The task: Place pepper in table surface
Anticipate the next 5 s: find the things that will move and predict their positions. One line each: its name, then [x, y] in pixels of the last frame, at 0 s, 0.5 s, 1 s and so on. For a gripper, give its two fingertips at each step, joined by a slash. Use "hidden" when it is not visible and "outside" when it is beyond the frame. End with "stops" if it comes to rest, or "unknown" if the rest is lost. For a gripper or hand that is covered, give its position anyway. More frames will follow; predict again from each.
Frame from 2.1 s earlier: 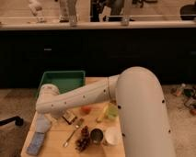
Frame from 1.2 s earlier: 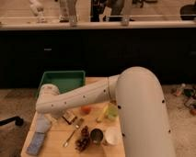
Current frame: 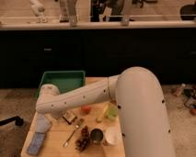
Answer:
robot's right gripper: [71, 108]/[57, 126] [71, 107]/[57, 125] [71, 104]/[56, 122] [72, 96]/[58, 113] [76, 88]/[62, 104] [78, 83]/[65, 99] [81, 81]/[70, 97] [86, 81]/[76, 95] [92, 81]/[82, 95] [94, 81]/[83, 95] [94, 81]/[83, 95]

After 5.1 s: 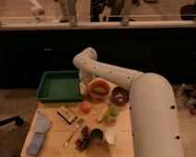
robot's right gripper: [94, 81]/[83, 95] [94, 80]/[83, 93] [99, 80]/[89, 92] [103, 80]/[93, 92] [104, 81]/[94, 93] [101, 85]/[97, 90] [103, 84]/[96, 92] [104, 84]/[96, 92] [105, 84]/[97, 93] [105, 86]/[97, 94] [107, 88]/[99, 96]

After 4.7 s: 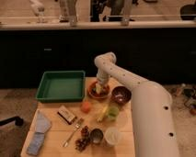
green pepper: [100, 91] [100, 91] [100, 91] [99, 90] [99, 89] [98, 87] [97, 86] [93, 87] [89, 91] [85, 94] [83, 98]
robot's right gripper: [106, 86]/[98, 95] [107, 88]/[99, 96] [106, 90]/[100, 96] [102, 92]/[102, 93] [101, 91]/[100, 92] [100, 89]/[100, 90] [99, 88]/[99, 89] [96, 90]/[95, 91] [93, 92]/[92, 93] [88, 96]/[88, 98] [85, 101]/[85, 102]

